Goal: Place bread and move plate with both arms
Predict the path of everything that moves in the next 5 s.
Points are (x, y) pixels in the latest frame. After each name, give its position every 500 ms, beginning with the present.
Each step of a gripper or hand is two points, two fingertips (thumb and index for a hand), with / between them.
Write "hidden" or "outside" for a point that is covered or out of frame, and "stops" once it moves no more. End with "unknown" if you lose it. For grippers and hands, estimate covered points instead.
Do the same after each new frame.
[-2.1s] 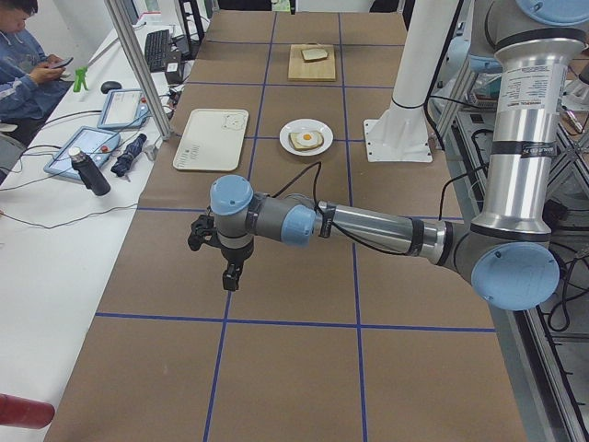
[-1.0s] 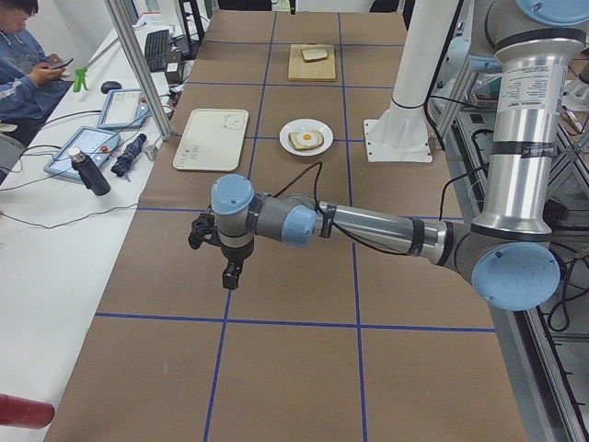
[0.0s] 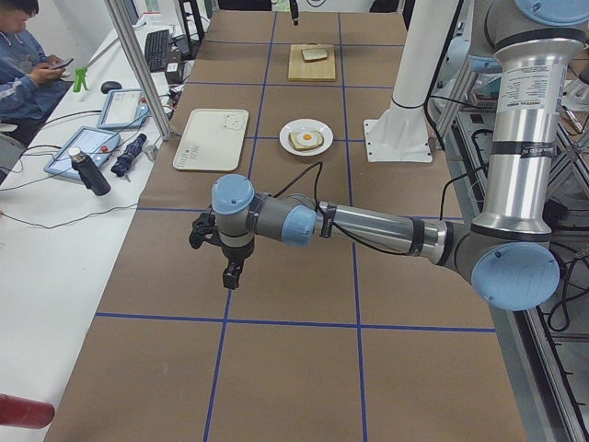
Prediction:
robot's right gripper: (297, 28)/(295, 22) (304, 38)/(301, 33) (308, 48)/(304, 43) (306, 52)/(303, 48) (306, 54)/(304, 50) stops

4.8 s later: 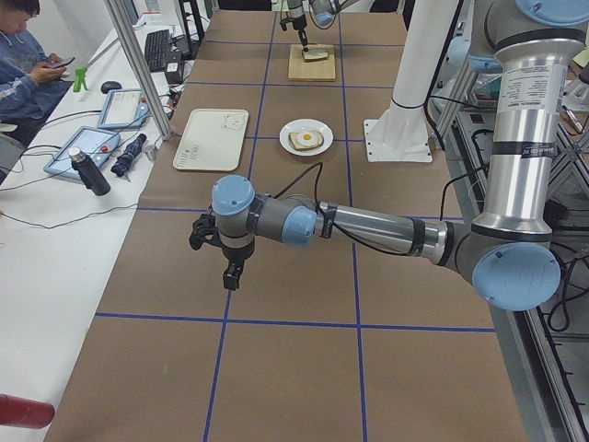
plain bread slice: (315, 54) (307, 55) (300, 55) (292, 55) (299, 81) (306, 107) (310, 123) (309, 129) (308, 133) stops
robot's left gripper: (235, 286)/(246, 258) (235, 286)/(246, 257) (234, 286)/(245, 257) (234, 286)/(245, 258) (233, 285)/(245, 257) (233, 285)/(245, 256) (234, 285)/(245, 256) (234, 284)/(245, 256) (235, 285)/(246, 256) (232, 280)/(244, 252) (234, 249)/(241, 222)
robot's right gripper: (308, 55)/(307, 54) (306, 51)/(305, 51) (297, 47)/(297, 47) (284, 46)/(284, 46) (289, 75)/(289, 75) (298, 105)/(298, 105) (301, 119)/(301, 119) (299, 125)/(299, 125) (297, 127)/(297, 127) (295, 127)/(295, 124) (282, 109)/(284, 105)

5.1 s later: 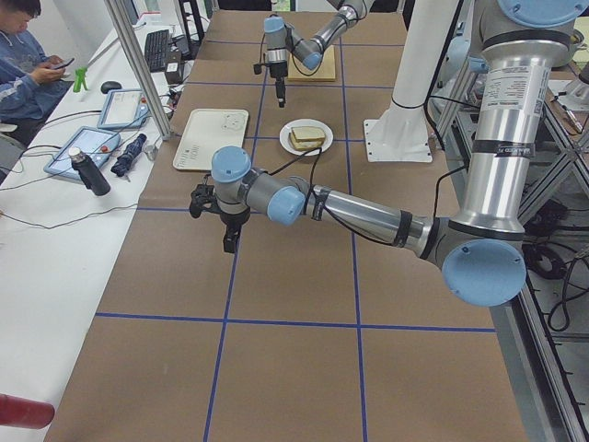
robot's left gripper: (238, 238)/(243, 212) (268, 186)/(267, 164) (295, 163)/(290, 142) (296, 153)/(289, 132) (304, 157)/(298, 137) (310, 159)/(304, 141) (314, 158)/(309, 142) (317, 159)/(312, 144) stops
robot's right gripper: (277, 102)/(280, 99) (265, 71)/(267, 66) (271, 49)/(270, 42) (275, 44)/(275, 37) stops

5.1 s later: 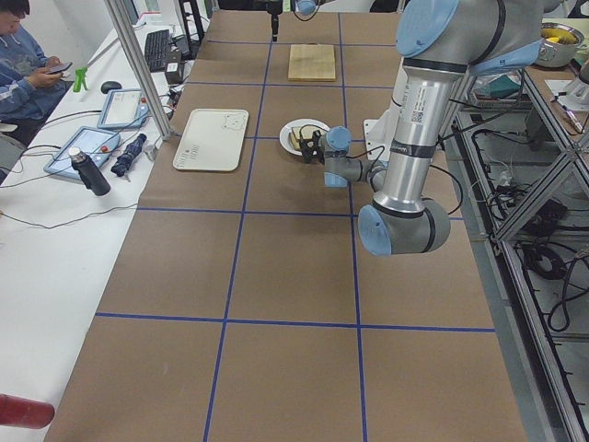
plain bread slice: (307, 134) (307, 131) (301, 122) (285, 113) (245, 111) (234, 118) (223, 124) (213, 130) stops
white round plate: (306, 137) (306, 134) (301, 125) (286, 117) (247, 115) (235, 123) (224, 130) (214, 136) stops
bread slice with fried egg: (306, 139) (306, 137) (300, 128) (285, 120) (245, 119) (235, 125) (224, 132) (214, 137) stops
dark smartphone: (59, 68) (64, 67) (64, 68) (67, 67) (75, 65) (72, 67) stops
hand on the left: (51, 69)/(63, 75) (54, 68)/(67, 74) (51, 72)/(59, 78) (55, 75)/(59, 81) (77, 76)/(85, 81) (73, 82)/(79, 88) (70, 89)/(73, 95) (66, 95)/(68, 101) (64, 93)/(66, 98) (62, 91)/(64, 96) (61, 84)/(65, 89)
hand on the right: (56, 61)/(63, 65) (60, 61)/(67, 65) (62, 62)/(68, 68) (64, 62)/(70, 70) (68, 61)/(75, 67) (69, 63)/(75, 69) (69, 65)/(75, 72) (70, 66)/(75, 73) (70, 64)/(75, 71) (69, 62)/(75, 69) (70, 60)/(76, 66)
robot's left gripper: (316, 154)/(315, 147) (316, 148)/(315, 146) (315, 138)/(315, 136) (297, 123)/(297, 121) (261, 126)/(260, 125) (234, 134)/(233, 133) (230, 136)/(229, 135) (233, 139)/(232, 138) (241, 141)/(233, 131) (257, 143)/(245, 125) (254, 168)/(248, 146)

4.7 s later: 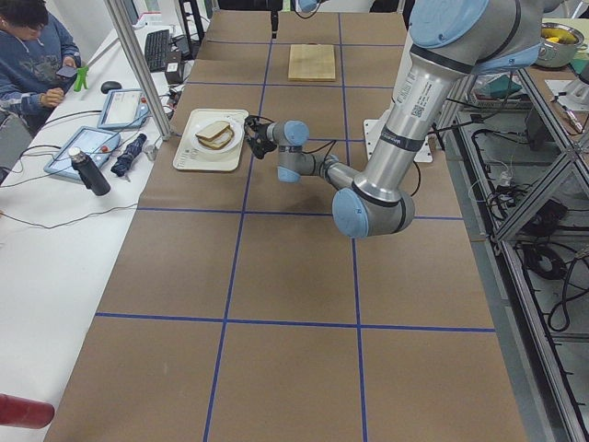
dark smartphone: (67, 71) (70, 67) (72, 64) (74, 60) (87, 63) (99, 66) stops
green-handled reacher tool: (108, 50) (108, 50) (108, 50) (108, 50) (108, 50) (108, 50) (105, 47) (102, 44) (83, 41) (61, 46) (50, 62)
hand on the left: (61, 90)/(63, 95) (62, 81)/(65, 86) (63, 72)/(67, 78) (63, 63)/(69, 69) (70, 64)/(74, 70) (77, 66)/(78, 72) (75, 64)/(76, 70) (72, 62)/(74, 69) (56, 72)/(59, 79) (35, 80)/(39, 86) (20, 74)/(28, 77)
hand on the right: (69, 62)/(75, 68) (71, 59)/(76, 65) (72, 56)/(78, 63) (74, 53)/(80, 60) (78, 58)/(85, 63) (83, 63)/(89, 66) (79, 62)/(84, 67) (75, 61)/(79, 67) (72, 66)/(75, 74) (60, 67)/(64, 75) (37, 56)/(43, 64)
robot's left gripper: (258, 148)/(247, 129) (243, 181)/(241, 157) (211, 230)/(218, 208) (193, 269)/(209, 245) (219, 268)/(231, 241) (244, 291)/(256, 262) (240, 283)/(253, 256) stops
robot's right gripper: (275, 41)/(275, 34) (272, 38)/(271, 30) (270, 36)/(270, 27) (273, 33)/(272, 23) (276, 31)/(275, 22) (276, 33)/(275, 25) (277, 34)/(276, 27) (279, 35)/(277, 27) (279, 34)/(277, 26) (279, 33)/(277, 25) (281, 29)/(279, 21)

